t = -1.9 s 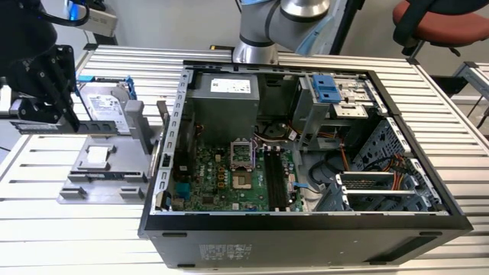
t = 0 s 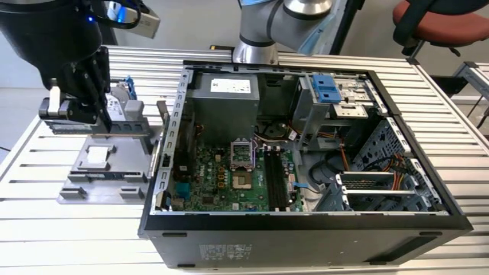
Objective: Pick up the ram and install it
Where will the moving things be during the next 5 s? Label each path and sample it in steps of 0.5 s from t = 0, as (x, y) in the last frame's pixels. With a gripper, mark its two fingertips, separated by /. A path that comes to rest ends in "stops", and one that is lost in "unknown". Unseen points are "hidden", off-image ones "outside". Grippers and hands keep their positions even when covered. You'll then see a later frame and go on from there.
RAM stick: (98, 128) (107, 128) (115, 128) (123, 128) (133, 128) (142, 128) (152, 128) (161, 128) (170, 128) (179, 128) (188, 128)
gripper: (103, 128)/(103, 128) (113, 128)/(113, 128) (119, 127)/(119, 127) (127, 127)/(127, 127) (138, 127)/(138, 127) (149, 127)/(149, 127) (159, 127)/(159, 127) (167, 128)/(167, 128) (174, 128)/(174, 128) (183, 128)/(183, 128) (192, 128)/(192, 128)

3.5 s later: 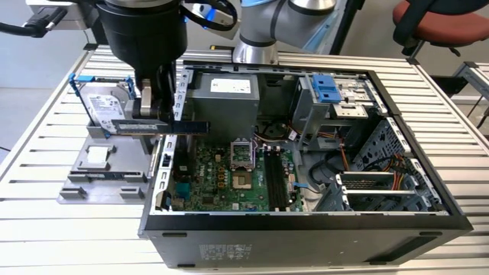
RAM stick: (161, 128) (170, 128) (179, 128) (188, 128) (198, 128) (211, 128) (222, 128) (235, 128) (247, 128) (263, 128) (277, 128)
gripper: (167, 128)/(167, 128) (174, 128)/(174, 128) (183, 128)/(183, 128) (192, 128)/(192, 128) (203, 128)/(203, 128) (213, 128)/(213, 128) (223, 128)/(223, 128) (236, 128)/(236, 128) (250, 129)/(250, 129) (264, 129)/(264, 129) (278, 129)/(278, 129)

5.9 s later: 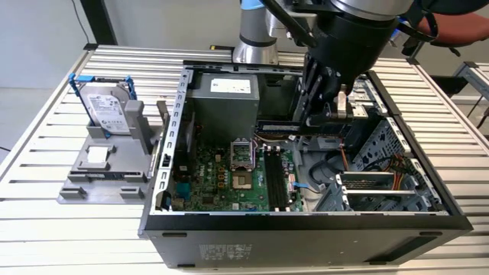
RAM stick: (299, 128) (299, 123) (300, 118) (301, 113) (301, 107) (300, 102) stops
gripper: (302, 129)/(302, 129) (308, 129)/(308, 129) (308, 124)/(308, 124) (306, 116)/(306, 116) (304, 109)/(304, 109) (303, 104)/(303, 104) stops

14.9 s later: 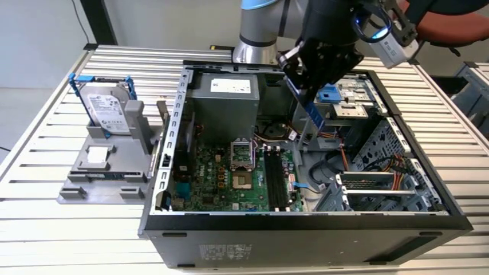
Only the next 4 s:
RAM stick: (304, 100) (304, 101) (304, 103) (304, 106) (305, 108) (305, 110) (305, 111) (304, 113) (303, 115)
gripper: (305, 102)/(305, 102) (305, 103)/(305, 103) (305, 105)/(305, 105) (305, 106)/(305, 106) (306, 108)/(306, 108) (306, 112)/(306, 112) (305, 113)/(305, 113) (305, 115)/(305, 115) (304, 117)/(304, 117)

